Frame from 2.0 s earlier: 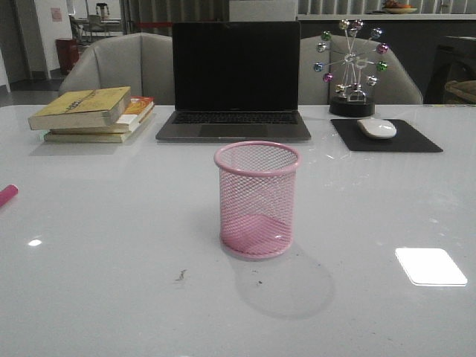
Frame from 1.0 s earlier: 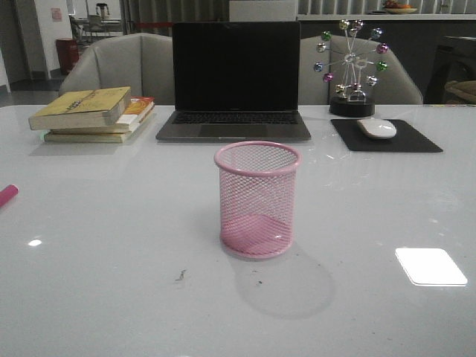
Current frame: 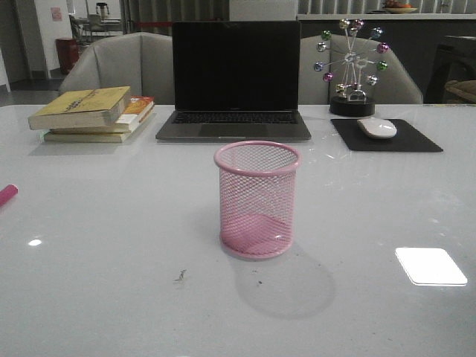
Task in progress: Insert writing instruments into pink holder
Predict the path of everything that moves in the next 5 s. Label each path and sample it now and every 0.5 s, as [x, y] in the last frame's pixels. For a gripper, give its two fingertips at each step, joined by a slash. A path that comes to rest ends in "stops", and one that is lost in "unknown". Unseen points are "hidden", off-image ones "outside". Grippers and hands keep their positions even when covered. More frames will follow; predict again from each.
green marker pen: hidden hidden hidden hidden hidden hidden [363, 36] [282, 84] [249, 174] [252, 184] [252, 184]
robot's right gripper: outside outside outside outside outside outside outside [241, 33]/[265, 30] [228, 133]/[254, 124] [250, 61]/[288, 54] [447, 57]/outside

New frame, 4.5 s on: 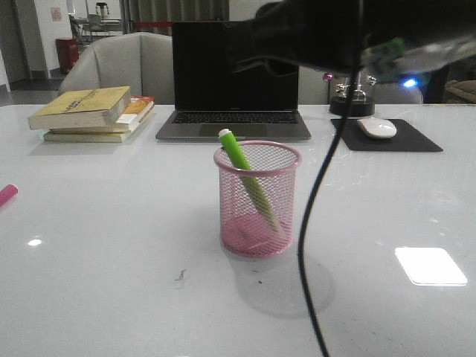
pink marker pen: [2, 198] [2, 198] [2, 198] [2, 198] [2, 198] [2, 198] [2, 198] [1, 201] [25, 116] [86, 50] [234, 60]
robot's left gripper: outside outside outside outside outside outside/[11, 196] outside/[7, 200] outside [0, 122]/[17, 122] outside [262, 24]/[282, 25]
robot's right gripper: [246, 63]/[285, 56] [438, 50]/outside outside stops

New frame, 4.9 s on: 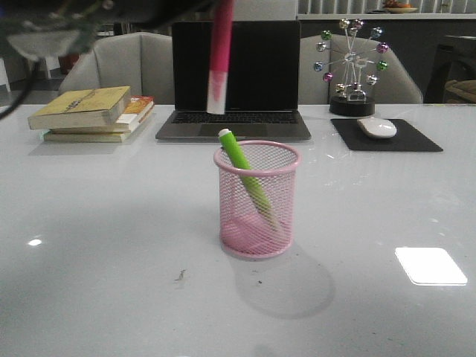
pink marker pen: [221, 47] [273, 101] [265, 166] [259, 178] stops
robot's left gripper: outside [289, 78]/[308, 81] [283, 93]/[319, 100] [227, 19]/[263, 27] outside outside outside outside outside outside outside

